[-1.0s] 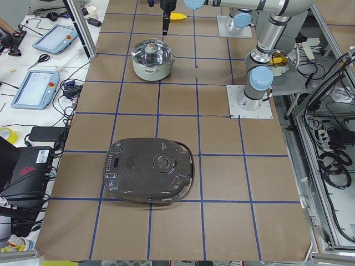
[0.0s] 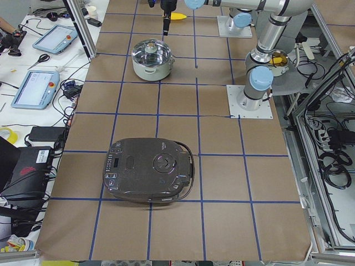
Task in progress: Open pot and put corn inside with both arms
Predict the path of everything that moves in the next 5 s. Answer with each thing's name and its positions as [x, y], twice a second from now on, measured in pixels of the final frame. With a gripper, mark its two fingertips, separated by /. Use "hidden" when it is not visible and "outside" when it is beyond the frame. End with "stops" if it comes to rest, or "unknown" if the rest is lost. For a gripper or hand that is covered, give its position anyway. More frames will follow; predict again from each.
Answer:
glass pot lid: [151, 52] [151, 52] [151, 52] [151, 52] [151, 52] [149, 53] [144, 53] [145, 67] [147, 85] [149, 103] [151, 107]
right gripper: [165, 35]/[166, 30] [161, 39]/[162, 34] [158, 43]/[158, 38] [153, 47]/[153, 41] [149, 50]/[149, 45] [148, 51]/[148, 46] [144, 51]/[144, 47] [144, 65]/[144, 61] [145, 83]/[146, 79] [147, 102]/[147, 97] [148, 102]/[148, 97]

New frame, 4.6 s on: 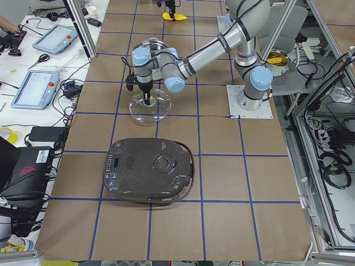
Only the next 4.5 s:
yellow corn cob: [175, 17] [167, 15] [159, 13] [153, 16] [150, 28] [147, 39] [148, 47] [150, 55] [151, 58] [151, 58]
left gripper: [174, 21]/[173, 17] [166, 19]/[166, 15] [159, 17]/[158, 13] [153, 21]/[153, 17] [150, 32]/[150, 28] [147, 43]/[147, 39] [146, 41]/[146, 36] [146, 36]/[146, 31] [150, 25]/[150, 20] [154, 16]/[154, 12]
right gripper: [147, 104]/[148, 100] [148, 101]/[148, 96] [149, 98]/[149, 92] [152, 88]/[152, 82] [159, 68]/[159, 63] [166, 49]/[166, 43] [168, 45]/[168, 39] [170, 43]/[170, 37] stops

